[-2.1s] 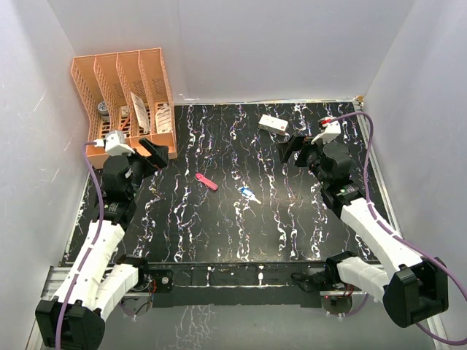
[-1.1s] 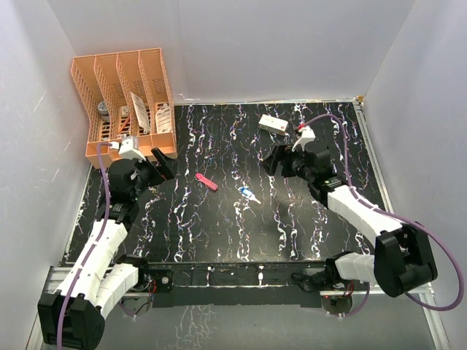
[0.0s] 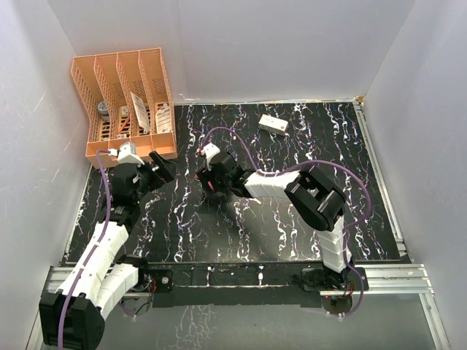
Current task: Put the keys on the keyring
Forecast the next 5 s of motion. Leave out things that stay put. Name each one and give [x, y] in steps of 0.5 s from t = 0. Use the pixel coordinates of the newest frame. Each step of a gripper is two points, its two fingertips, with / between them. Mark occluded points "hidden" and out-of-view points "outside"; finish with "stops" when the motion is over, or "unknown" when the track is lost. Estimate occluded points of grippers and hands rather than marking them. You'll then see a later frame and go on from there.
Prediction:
pink strap keyring: [207, 182] [207, 182] [209, 172] [216, 154] [220, 156] [220, 160] [220, 162] [220, 164] stops
robot's left gripper: [156, 173]/[176, 163] [155, 174]/[175, 164] [160, 173]/[180, 165] [182, 163]/[196, 161] [192, 159]/[209, 166] [192, 157]/[206, 163] [196, 155]/[208, 161] [200, 156]/[208, 160] [202, 157]/[207, 160] [202, 158]/[210, 163] [210, 160]/[213, 163]
robot's right gripper: [203, 187]/[216, 178] [204, 184]/[213, 178] [211, 171]/[212, 170] [219, 150]/[221, 148] [223, 157]/[224, 156] [223, 160]/[225, 159] [221, 162]/[223, 161] [221, 165]/[223, 164] stops

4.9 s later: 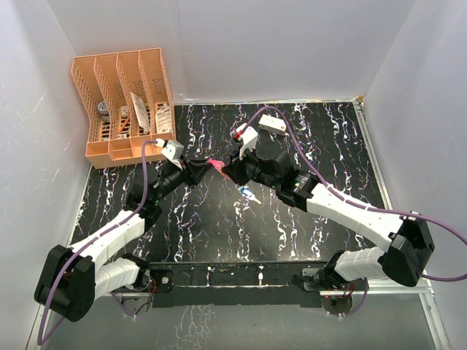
pink strap keyring: [219, 167] [219, 168] [221, 168] [223, 168] [221, 166] [217, 179] [216, 184] [219, 176] [222, 168] [223, 164] [225, 162]
robot's left gripper: [208, 161]/[212, 164] [212, 164]/[214, 165] [211, 166]/[211, 166] [212, 167]/[213, 168] [217, 172]/[217, 173] [222, 182]/[222, 183] [218, 172]/[219, 173] [218, 158]/[218, 159] [221, 160]/[221, 160] [222, 158]/[222, 158] [225, 158]/[225, 158]
robot's right gripper: [222, 169]/[224, 167] [223, 169]/[224, 168] [223, 169]/[225, 168] [225, 168]/[227, 167] [220, 157]/[224, 155] [216, 146]/[232, 138] [231, 140]/[252, 132] [235, 151]/[251, 143] [229, 156]/[242, 149] [230, 160]/[244, 153] [229, 161]/[242, 154]

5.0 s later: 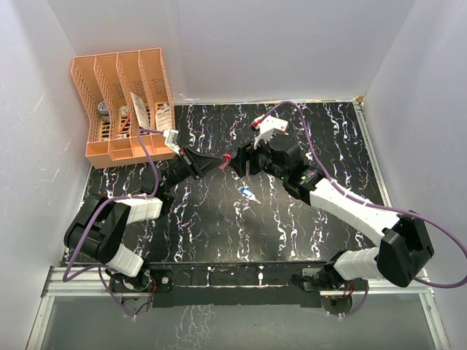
pink strap keyring: [225, 162] [228, 172] [229, 165] [233, 167] [229, 164] [229, 163] [228, 163] [228, 163] [229, 164] [230, 160] [229, 158]
robot's right gripper: [229, 161]/[242, 154] [229, 149]/[243, 142] [235, 146]/[249, 139] [237, 153]/[247, 148] [239, 162]/[250, 158] [231, 161]/[238, 159] [226, 158]/[232, 156] [225, 158]/[230, 156] [227, 158]/[230, 157] [228, 157]/[229, 156] [228, 153]/[228, 153]

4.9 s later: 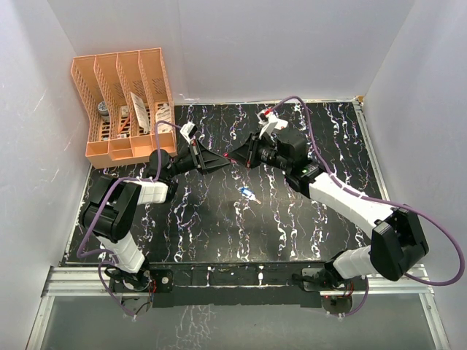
pink strap keyring: [229, 158] [229, 159] [230, 160] [231, 164] [230, 166] [223, 171] [219, 173] stops
robot's left gripper: [231, 161]/[231, 161] [232, 163]/[232, 163] [233, 164]/[233, 164] [233, 168]/[233, 168] [231, 167]/[231, 168] [225, 177]/[225, 177] [221, 176]/[221, 177] stops
robot's right gripper: [227, 154]/[228, 154] [229, 156]/[229, 155] [229, 157]/[230, 157] [230, 152]/[236, 149] [254, 145]/[263, 143] [256, 153]/[265, 152] [254, 159]/[263, 157] [253, 161]/[262, 160] [249, 182]/[257, 181] [248, 193]/[257, 193] [247, 192]/[255, 193]

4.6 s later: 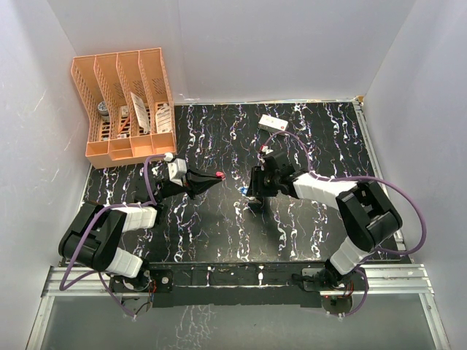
pink strap keyring: [220, 174] [220, 175] [220, 175] [220, 175] [220, 176] [220, 176] [220, 177] [223, 178] [227, 178] [228, 180] [229, 181]
key with blue tag: [249, 195] [249, 195] [249, 195] [248, 192] [248, 189] [244, 186] [239, 181] [236, 180] stops
robot's right gripper: [248, 194]/[256, 194] [247, 192]/[254, 192] [249, 192]/[253, 192] [251, 191]/[252, 191] [252, 185]/[253, 185] [249, 170]/[249, 170] [240, 169]/[241, 169] [236, 175]/[237, 174] stops

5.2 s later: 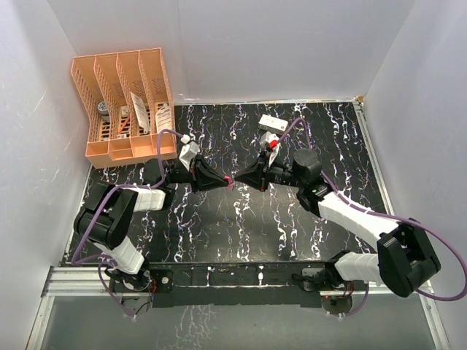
pink strap keyring: [229, 182] [230, 182] [230, 182] [229, 179] [227, 179] [226, 177] [223, 173] [227, 171] [230, 178] stops
robot's left gripper: [229, 183]/[229, 183] [230, 184]/[230, 185] [230, 184]/[230, 185] [230, 182]/[230, 183] [229, 183]/[229, 184] [228, 182]/[228, 183] [228, 177]/[228, 178] [228, 173]/[228, 174] [228, 179]/[228, 180] [229, 177]/[229, 178] [229, 175]/[229, 176]

